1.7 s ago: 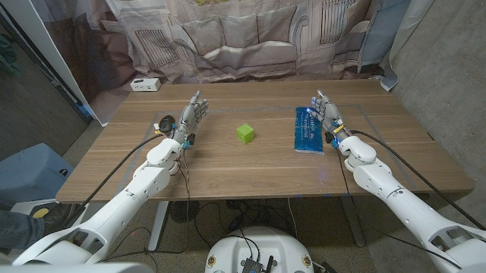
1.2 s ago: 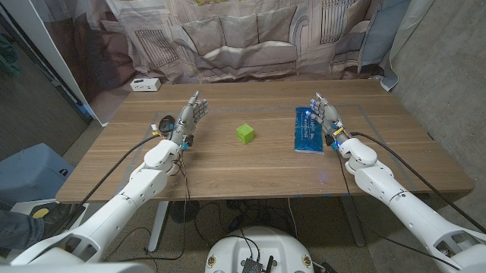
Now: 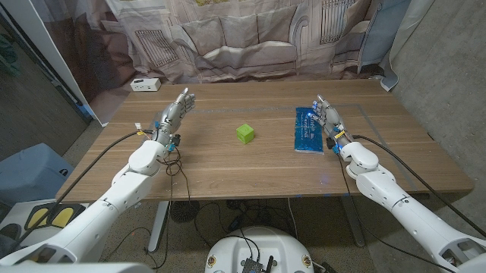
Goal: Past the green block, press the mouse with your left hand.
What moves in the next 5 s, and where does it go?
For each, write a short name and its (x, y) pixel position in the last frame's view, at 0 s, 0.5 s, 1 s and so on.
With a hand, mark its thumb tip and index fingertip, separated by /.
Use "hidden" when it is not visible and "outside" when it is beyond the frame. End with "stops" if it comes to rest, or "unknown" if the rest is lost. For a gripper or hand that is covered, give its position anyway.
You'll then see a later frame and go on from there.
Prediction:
left robot hand: (187, 88)/(194, 95) (182, 87)/(188, 93) (177, 86)/(181, 92) (172, 84)/(175, 89) (167, 82)/(168, 87) (164, 82)/(159, 85) (166, 85)/(154, 86) (170, 90)/(150, 87) (172, 94)/(150, 89) (174, 96)/(149, 90) (177, 100)/(150, 91)

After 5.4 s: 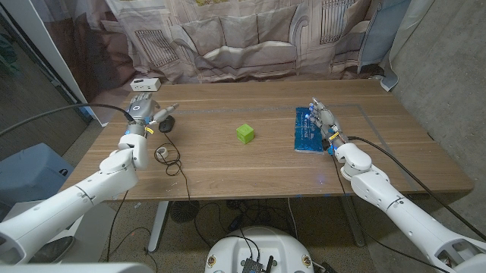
left robot hand: (178, 105)/(151, 93) (180, 108)/(153, 96) (182, 112)/(155, 99) (183, 115)/(157, 102) (184, 119)/(159, 106) (185, 121)/(161, 109) (186, 123)/(162, 112) (186, 124)/(162, 113) (187, 125)/(163, 114) stops

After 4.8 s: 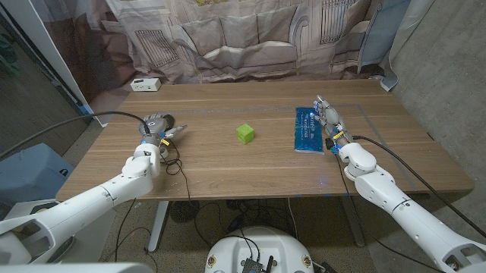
left robot hand: (187, 126)/(165, 116) (187, 126)/(165, 117) (187, 125)/(164, 115) (186, 121)/(161, 111) (185, 119)/(163, 108) (185, 117)/(166, 106) (185, 115)/(166, 105) (186, 112)/(168, 104) (188, 108)/(171, 102) (189, 104)/(174, 99) (190, 100)/(176, 97)

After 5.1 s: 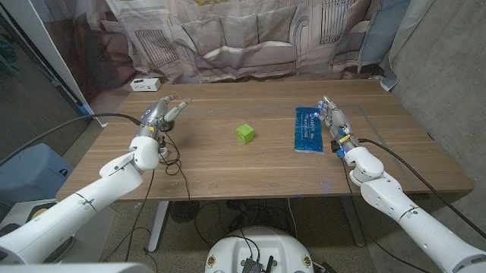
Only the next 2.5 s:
left robot hand: (191, 99)/(177, 96) (194, 96)/(182, 95) (196, 92)/(187, 93) (196, 89)/(191, 92) (197, 87)/(196, 92) (200, 88)/(204, 93)

